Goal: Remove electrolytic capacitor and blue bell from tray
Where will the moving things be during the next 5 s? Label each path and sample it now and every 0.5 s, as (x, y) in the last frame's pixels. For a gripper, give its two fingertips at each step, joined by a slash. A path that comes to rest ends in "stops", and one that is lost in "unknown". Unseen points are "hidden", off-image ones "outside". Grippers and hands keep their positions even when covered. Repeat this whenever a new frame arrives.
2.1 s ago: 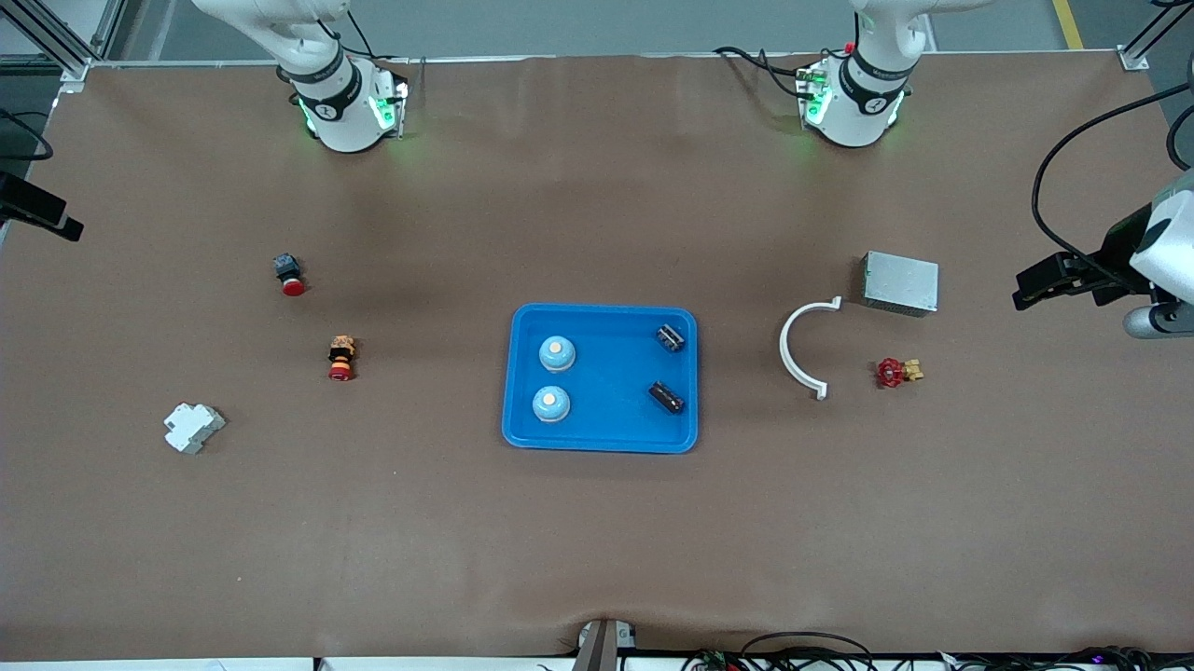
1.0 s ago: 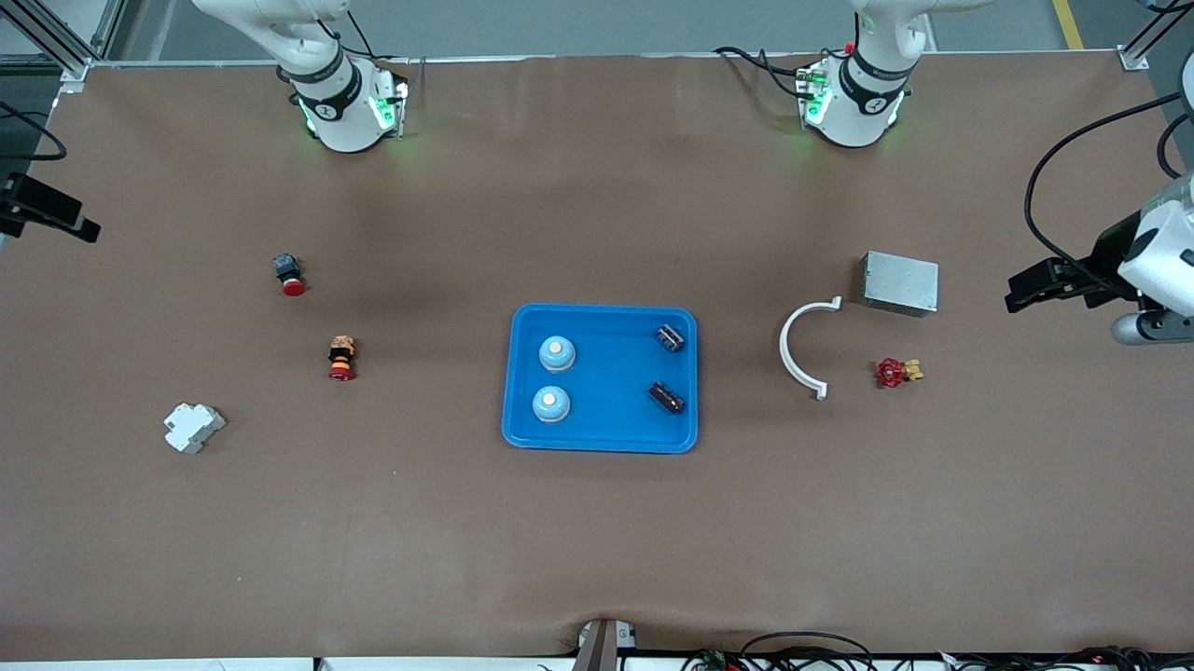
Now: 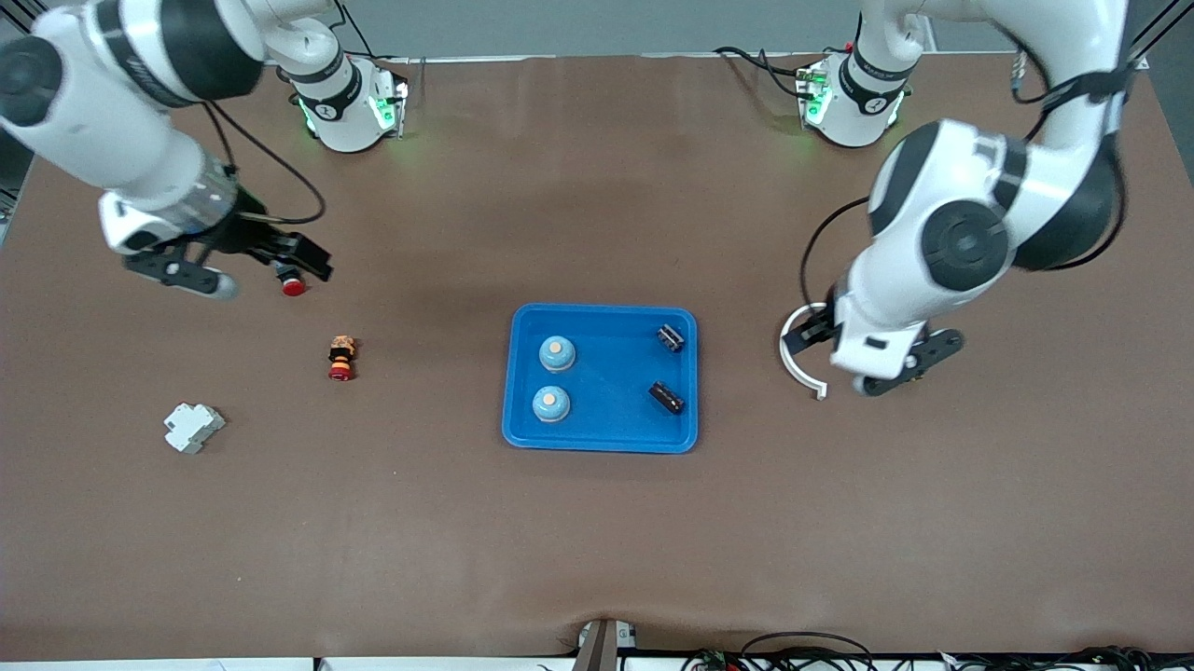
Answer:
robot's left gripper: (795, 342)/(849, 311) (724, 400)/(762, 361) (699, 424)/(726, 378) (666, 424)/(691, 378) (657, 424)/(681, 380) (652, 428)/(676, 385) (647, 424)/(671, 382) (649, 423)/(673, 382) (652, 422)/(675, 381) (652, 421)/(671, 388) (657, 416)/(666, 400)
robot's right gripper: (276, 260)/(329, 274) (404, 272)/(451, 292) (464, 301)/(506, 326) (501, 333)/(541, 359) (514, 344)/(552, 371) (521, 343)/(558, 371) (532, 335)/(569, 363) (535, 338)/(572, 366) (536, 338)/(572, 366) (541, 338)/(576, 366) (550, 343)/(580, 366)

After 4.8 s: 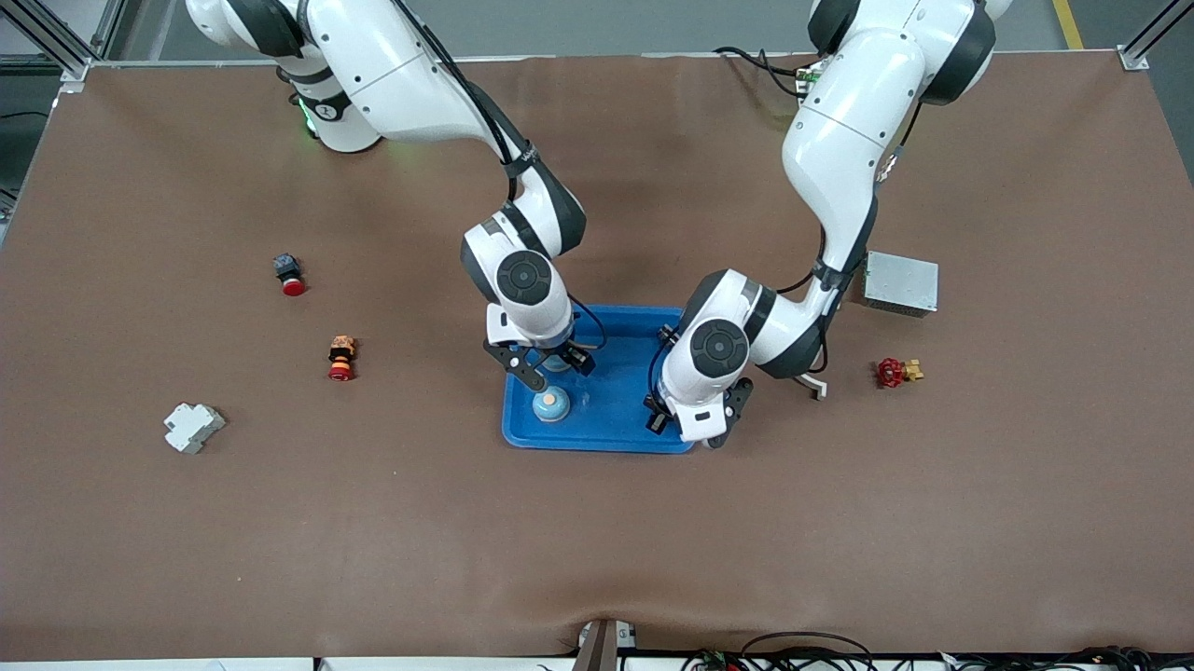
light blue bell: (556, 352) (557, 356) (549, 361) (436, 362) (315, 369) (294, 368) (280, 368) (276, 371) stops
black electrolytic capacitor: (662, 403) (659, 410) (673, 414) (739, 384) (828, 347) (902, 349) (948, 358) (956, 377) (965, 396) stops
robot's left gripper: (656, 415)/(666, 399) (657, 418)/(665, 402) (665, 428)/(673, 411) (735, 389)/(748, 372) (816, 358)/(833, 345) (892, 354)/(912, 345) (945, 376)/(965, 369) (965, 395)/(985, 390) (961, 408)/(980, 403) (960, 403)/(978, 399) (953, 400)/(971, 396)
robot's right gripper: (544, 338)/(579, 365) (556, 347)/(580, 366) (541, 343)/(567, 362) (434, 344)/(468, 357) (298, 363)/(334, 369) (266, 367)/(300, 370) (262, 364)/(295, 364) (242, 365)/(274, 366) (252, 369)/(283, 370) stops

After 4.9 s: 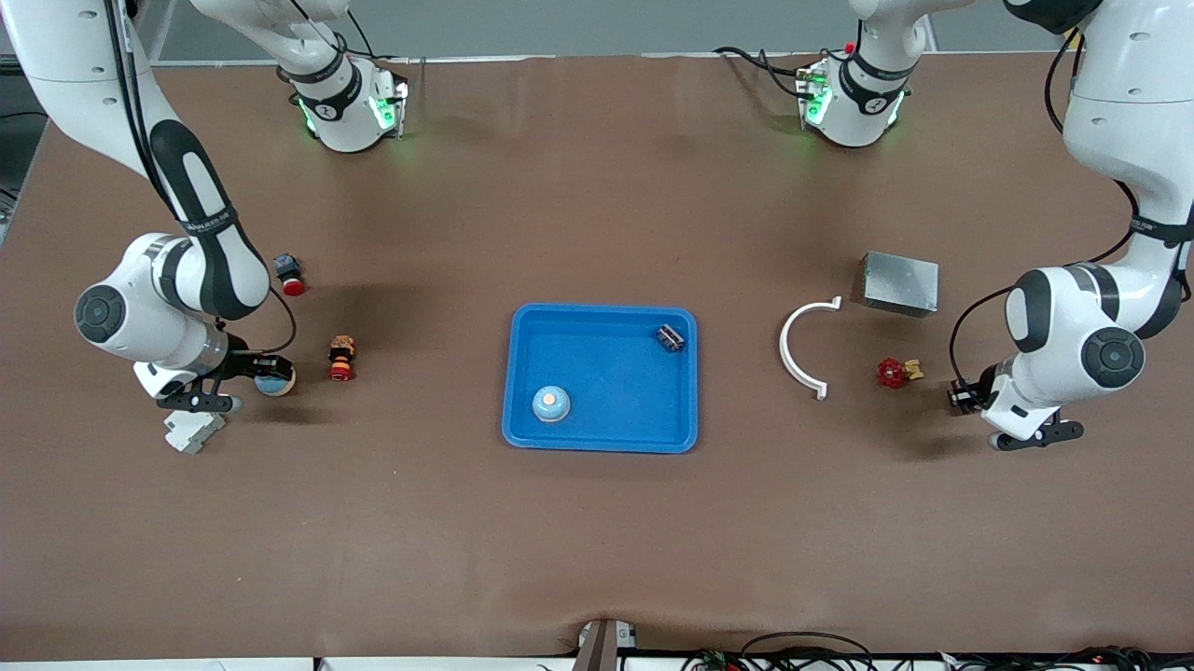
robot's left gripper: (956, 401)/(974, 397) (951, 399)/(969, 395) (943, 401)/(978, 394) (947, 396)/(998, 386) (926, 381)/(979, 361) (851, 374)/(898, 344) (752, 358)/(797, 324) (686, 363)/(726, 327) (670, 372)/(704, 334) (655, 376)/(687, 340) (648, 373)/(678, 337)
robot's right gripper: (257, 373)/(287, 375) (259, 374)/(288, 375) (261, 375)/(290, 376) (253, 373)/(296, 376) (250, 379)/(295, 381) (247, 385)/(295, 389) (355, 367)/(403, 384) (444, 351)/(489, 375) (502, 372)/(543, 399) (514, 389)/(553, 418) (521, 389)/(559, 418)

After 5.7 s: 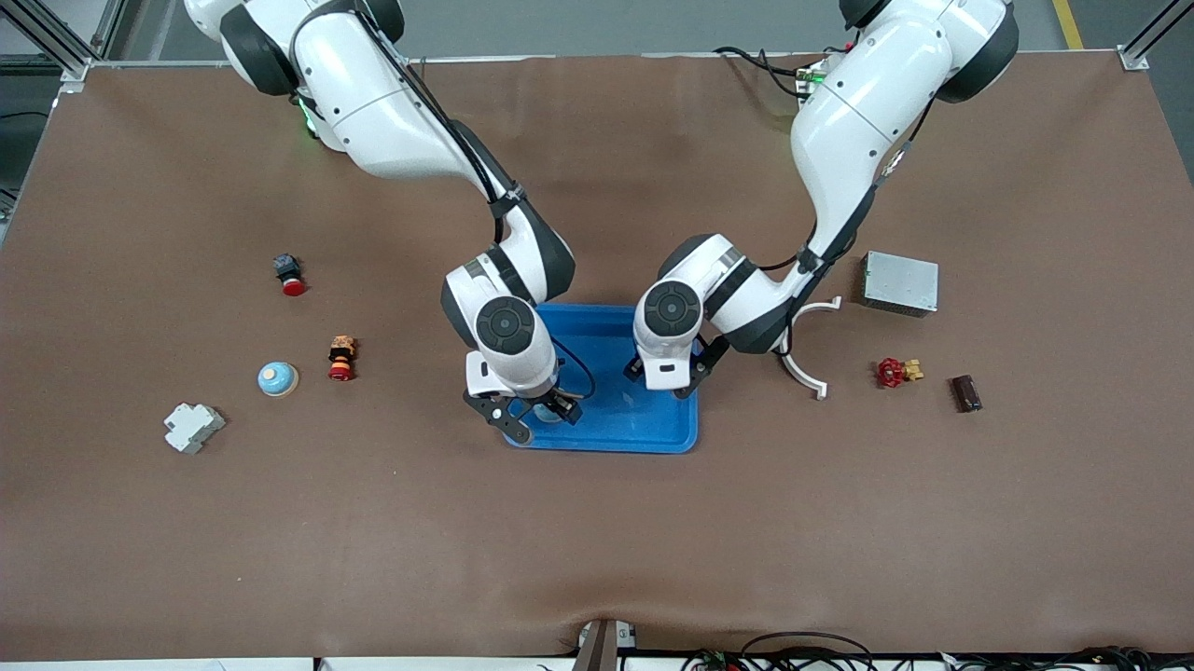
light blue bell: (550, 403) (550, 403) (550, 403) (550, 403) (550, 403) (550, 403) (550, 403) (550, 400) (548, 397) (545, 395) (465, 404)
black electrolytic capacitor: hidden hidden hidden hidden hidden (777, 335) (847, 337) (877, 352) (875, 366) (867, 377) (866, 378)
robot's left gripper: (639, 366)/(669, 330) (644, 366)/(670, 334) (651, 360)/(661, 347) (656, 364)/(666, 350) (697, 354)/(709, 339) (774, 343)/(789, 330) (839, 344)/(857, 335) (872, 365)/(890, 358) (859, 388)/(876, 381) (851, 391)/(867, 385) (847, 393)/(863, 387)
robot's right gripper: (527, 385)/(566, 413) (535, 392)/(560, 410) (547, 400)/(556, 407) (539, 390)/(571, 412) (533, 387)/(572, 414) (520, 378)/(560, 406) (521, 377)/(562, 405) (521, 380)/(561, 406) (524, 379)/(560, 404) (530, 380)/(556, 399) (446, 399)/(479, 414)

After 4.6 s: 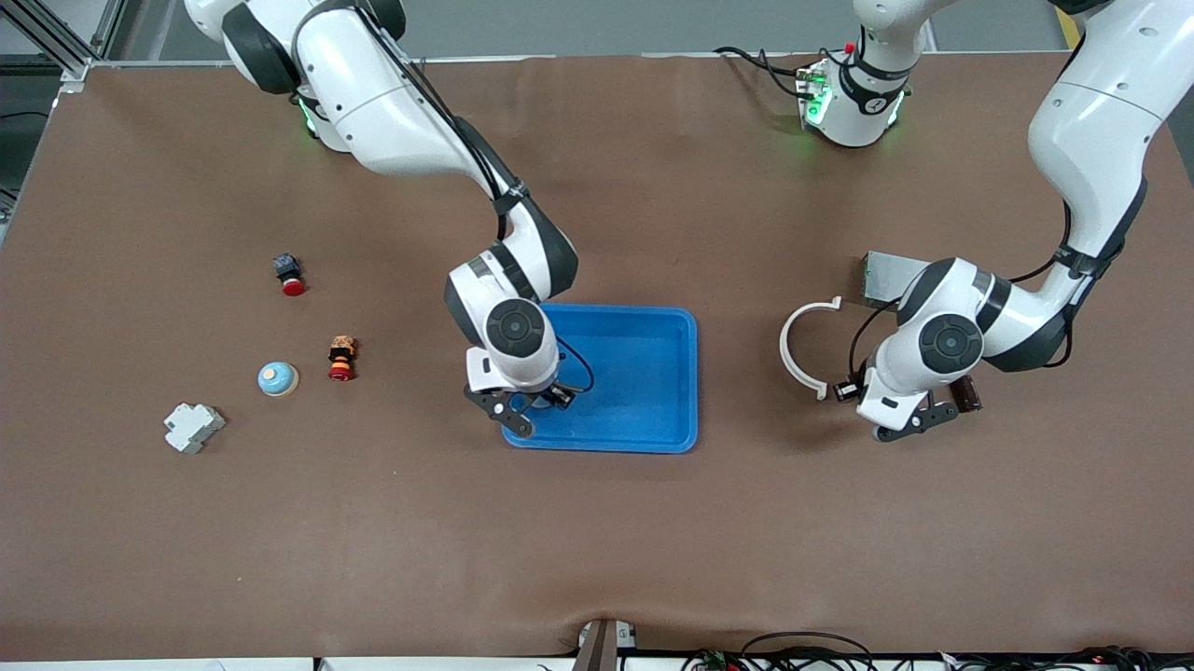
light blue bell: (545, 395) (449, 408) (352, 433) (312, 437) (272, 440) (237, 443) (241, 442) (248, 442) (257, 442) stops
robot's left gripper: (851, 391)/(867, 385) (847, 393)/(863, 387) (847, 394)/(865, 388) (842, 402)/(887, 385) (869, 398)/(918, 380) (898, 390)/(951, 375) (999, 350)/(1057, 343) (1027, 331)/(1089, 322) (1072, 308)/(1139, 297) (1052, 303)/(1123, 297) (1048, 301)/(1119, 296)
robot's right gripper: (526, 379)/(553, 398) (431, 404)/(464, 418) (329, 437)/(366, 441) (271, 452)/(309, 449) (230, 453)/(267, 445) (216, 451)/(252, 441) (222, 448)/(257, 439) (227, 447)/(262, 437) (241, 447)/(275, 438) stops

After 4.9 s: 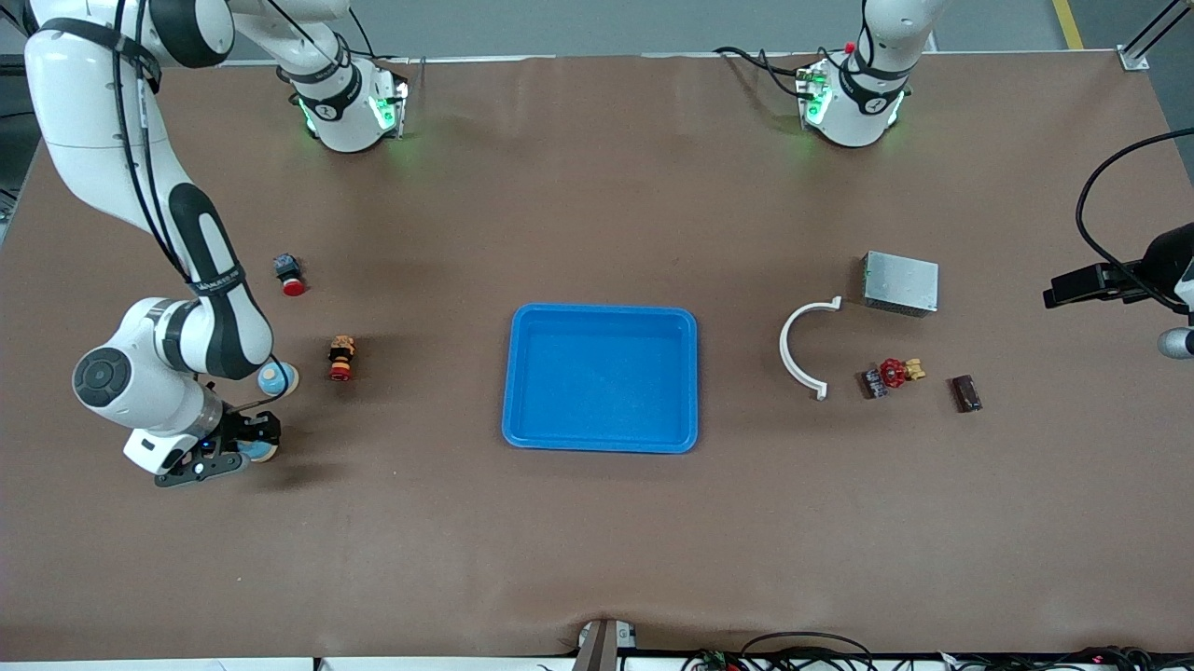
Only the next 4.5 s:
robot's left gripper: (1049, 301)/(1120, 296) (1041, 300)/(1112, 296) (1018, 300)/(1088, 299) (993, 307)/(1065, 303) (978, 299)/(1052, 294) (981, 273)/(1058, 269) (978, 264)/(1054, 259) (982, 270)/(1056, 264) (1005, 262)/(1079, 259) (1006, 259)/(1081, 257)
robot's right gripper: (239, 449)/(273, 440) (239, 450)/(275, 440) (232, 451)/(282, 438) (232, 451)/(281, 439) (224, 456)/(275, 443) (168, 441)/(228, 431) (119, 388)/(185, 380) (60, 329)/(132, 326) (55, 275)/(125, 273) (59, 248)/(129, 248)

